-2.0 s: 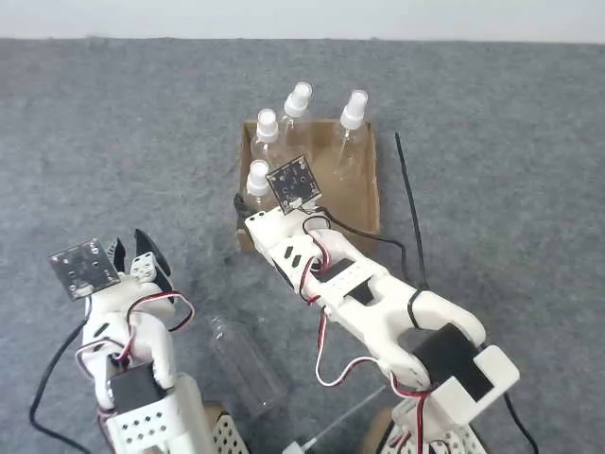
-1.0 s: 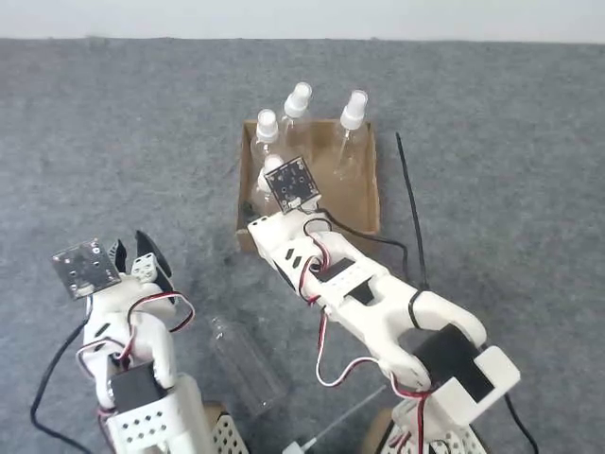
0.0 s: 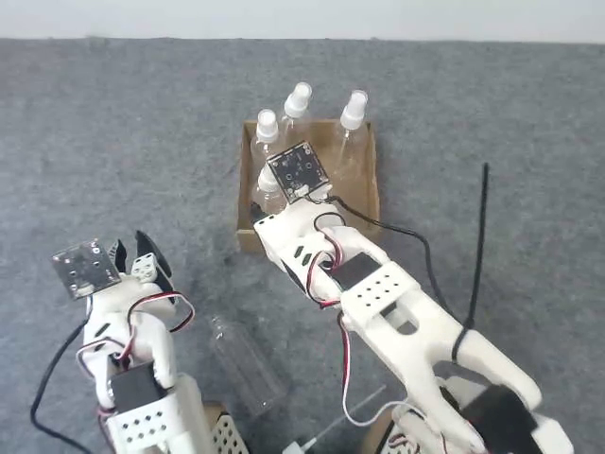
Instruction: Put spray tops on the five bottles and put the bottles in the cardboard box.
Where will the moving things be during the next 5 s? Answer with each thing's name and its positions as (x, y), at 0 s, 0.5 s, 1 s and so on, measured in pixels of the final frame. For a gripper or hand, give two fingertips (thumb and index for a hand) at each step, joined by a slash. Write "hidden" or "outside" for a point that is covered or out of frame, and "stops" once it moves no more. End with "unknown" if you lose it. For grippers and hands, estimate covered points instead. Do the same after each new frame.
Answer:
clear plastic bottle: (248, 366) (248, 366) (248, 366) (248, 366) (248, 366) (248, 366) (249, 364) (255, 355) (262, 346) (277, 322) (307, 280)
left gripper: (119, 238)/(137, 230) (103, 240)/(120, 230) (83, 244)/(99, 233) (45, 256)/(61, 241) (26, 268)/(40, 251) (22, 270)/(36, 253) (29, 268)/(44, 251) (68, 253)/(84, 240) (106, 239)/(124, 230) (135, 232)/(154, 226) (143, 243)/(162, 238)
right gripper: (253, 201)/(298, 184) (259, 230)/(303, 212) (255, 265)/(299, 245) (212, 323)/(258, 299) (209, 346)/(253, 323) (219, 359)/(259, 337) (229, 367)/(265, 346) (232, 355)/(270, 334) (235, 343)/(275, 322) (244, 313)/(288, 293) (276, 270)/(325, 243)

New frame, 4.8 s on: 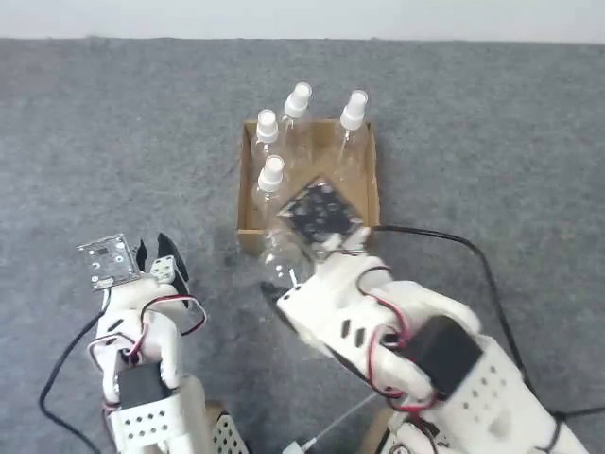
clear plastic bottle: (295, 293) (326, 259) (356, 236) (368, 227) (368, 222) (380, 214) (399, 211) (432, 239) (399, 238) (388, 243) (396, 244)
white spray top with tube: (323, 430) (323, 430) (321, 429) (312, 421) (251, 354) (224, 311) (232, 310) stops
left gripper: (141, 238)/(160, 233) (147, 251)/(165, 245) (149, 256)/(167, 250) (159, 280)/(177, 275) (163, 290)/(181, 286) (163, 290)/(181, 286) (163, 290)/(181, 286) (163, 290)/(181, 286) (163, 290)/(181, 286) (148, 267)/(168, 262) (139, 250)/(161, 250)
right gripper: (262, 283)/(311, 259) (298, 252)/(345, 219) (333, 222)/(387, 195) (349, 208)/(405, 185) (349, 199)/(405, 178) (361, 194)/(418, 174) (382, 197)/(441, 176) (410, 236)/(482, 211) (378, 237)/(437, 210) (364, 240)/(416, 214) (373, 240)/(423, 216)
human hand: outside outside outside (265, 443)/(248, 415) (234, 390)/(230, 352) outside outside outside outside outside outside

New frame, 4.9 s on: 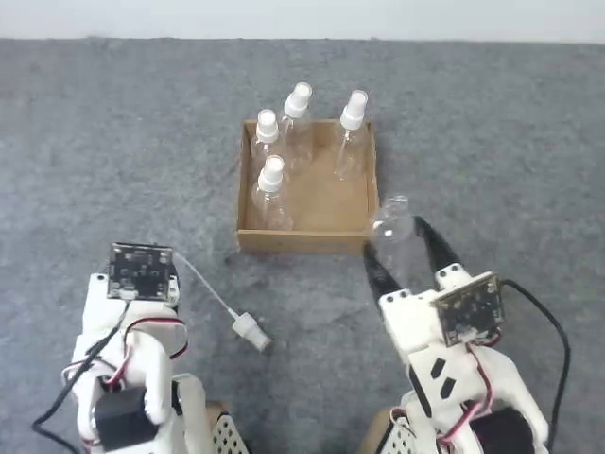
clear plastic bottle: (389, 245) (440, 239) (474, 237) (486, 237) (486, 237) (486, 237) (480, 237) (472, 236) (461, 236) (406, 242) (359, 257)
white spray top with tube: (232, 310) (232, 310) (232, 310) (232, 310) (232, 310) (232, 315) hidden hidden hidden hidden (221, 219)
left gripper: (138, 252)/(160, 251) (147, 237)/(171, 243) (165, 235)/(186, 260) (194, 254)/(206, 302) (227, 292)/(232, 336) (243, 312)/(243, 342) (243, 306)/(247, 328) (241, 292)/(249, 313) (239, 277)/(252, 297) (232, 245)/(255, 263) (213, 203)/(247, 214)
right gripper: (366, 242)/(416, 217) (419, 225)/(472, 215) (454, 216)/(509, 215) (464, 216)/(519, 218) (464, 216)/(519, 218) (464, 216)/(519, 218) (460, 216)/(514, 217) (453, 216)/(506, 215) (442, 216)/(495, 214) (385, 229)/(436, 212) (337, 251)/(382, 224)

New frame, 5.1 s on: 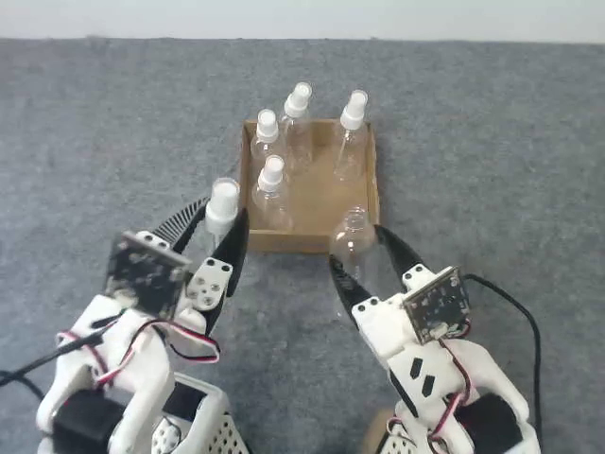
clear plastic bottle: (353, 259) (331, 253) (311, 253) (291, 260) (280, 264) stops
white spray top with tube: (221, 219) (209, 193) (202, 176) (200, 172) (203, 173) (216, 181) (250, 198) (268, 218) (270, 227) stops
left gripper: (210, 198)/(246, 207) (187, 171)/(233, 172) (171, 155)/(224, 148) (166, 154)/(221, 144) (170, 156)/(223, 145) (185, 165)/(233, 155) (229, 177)/(271, 175) (253, 187)/(299, 196) (251, 184)/(290, 193) (253, 179)/(282, 185) (247, 190)/(276, 192)
right gripper: (331, 254)/(375, 225) (309, 248)/(352, 217) (288, 250)/(327, 216) (267, 264)/(302, 225) (254, 271)/(287, 230) (252, 269)/(286, 227) (253, 269)/(288, 227) (254, 270)/(289, 228) stops

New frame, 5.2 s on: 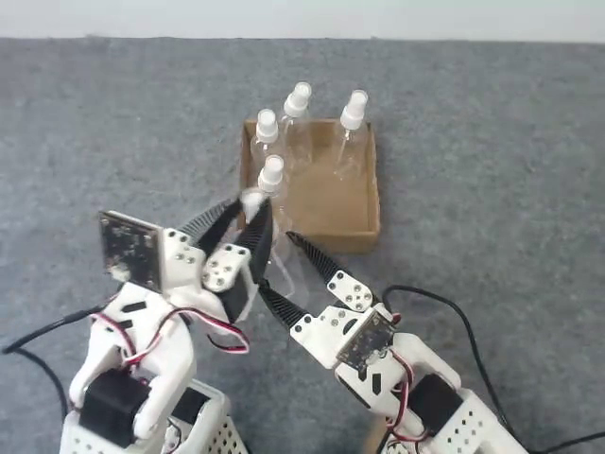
clear plastic bottle: (279, 266) (284, 264) (285, 262) (284, 263) (282, 267) (281, 269) (281, 270) (281, 270) (273, 264) (258, 252) (260, 251)
white spray top with tube: (265, 231) (272, 230) (274, 226) (273, 229) (270, 233) (270, 237) (269, 237) (268, 234) (277, 243) (296, 261) (300, 262)
left gripper: (240, 197)/(269, 197) (249, 197)/(295, 209) (218, 182)/(282, 195) (189, 167)/(255, 173) (173, 158)/(235, 156) (197, 164)/(258, 172) (176, 166)/(239, 170) (159, 174)/(220, 171) (205, 196)/(257, 202) (231, 200)/(284, 214) (193, 196)/(249, 202)

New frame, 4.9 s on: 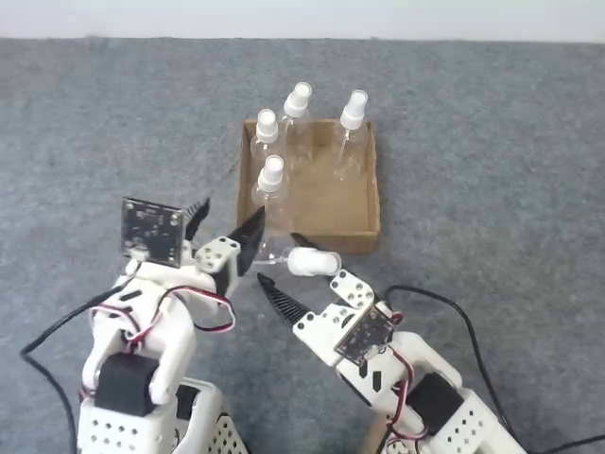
clear plastic bottle: (258, 252) (268, 251) (308, 230) (335, 210) (344, 203) (341, 201) stops
white spray top with tube: (298, 262) (310, 261) (351, 243) (355, 208) hidden hidden (347, 178) hidden hidden hidden (339, 184)
left gripper: (209, 197)/(265, 205) (130, 194)/(186, 187) (118, 221)/(166, 201) (101, 225)/(146, 201) (101, 225)/(146, 201) (101, 225)/(146, 201) (101, 225)/(146, 201) (101, 225)/(146, 201) (101, 225)/(146, 201) (115, 223)/(147, 207) (132, 220)/(149, 215)
right gripper: (257, 273)/(291, 233) (271, 274)/(305, 236) (310, 253)/(350, 216) (320, 221)/(364, 188) (322, 205)/(366, 178) (318, 201)/(364, 173) (319, 203)/(368, 168) (324, 213)/(370, 178) (329, 225)/(372, 191) (344, 247)/(385, 215) (361, 271)/(402, 241)

